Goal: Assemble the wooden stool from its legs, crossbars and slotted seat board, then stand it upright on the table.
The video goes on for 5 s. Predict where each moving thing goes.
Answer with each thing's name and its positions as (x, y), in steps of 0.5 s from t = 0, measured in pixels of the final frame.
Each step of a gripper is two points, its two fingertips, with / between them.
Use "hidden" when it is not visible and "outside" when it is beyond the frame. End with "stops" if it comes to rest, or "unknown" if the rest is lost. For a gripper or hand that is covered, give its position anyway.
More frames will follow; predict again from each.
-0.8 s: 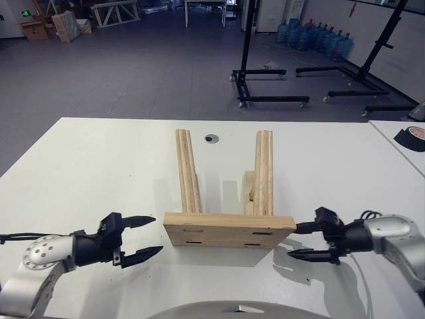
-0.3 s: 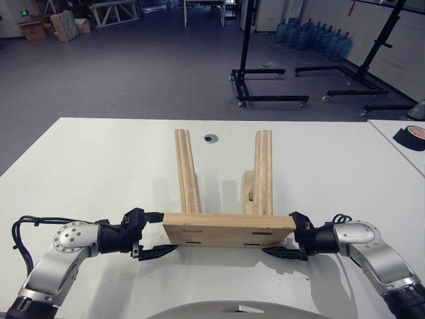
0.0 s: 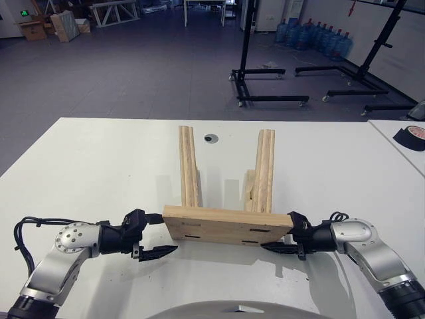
wooden stool: (227, 198) (226, 197) (226, 196) (235, 191) (240, 183) (232, 167) (224, 144) (216, 124) (215, 127) (215, 144) (216, 145)
left gripper: (172, 218)/(178, 247) (173, 212)/(178, 239) (179, 220)/(185, 235) (179, 210)/(184, 225) (176, 195)/(181, 209) (159, 159)/(168, 165) (160, 143)/(164, 139) (160, 129)/(160, 118) (161, 126)/(162, 116) (169, 125)/(171, 115) (158, 126)/(165, 114)
right gripper: (264, 228)/(260, 245) (264, 227)/(260, 243) (265, 227)/(261, 243) (273, 227)/(269, 243) (279, 225)/(275, 240) (278, 219)/(272, 226) (279, 186)/(279, 182) (279, 156)/(284, 142) (273, 142)/(278, 125) (263, 141)/(265, 127) (269, 142)/(269, 125)

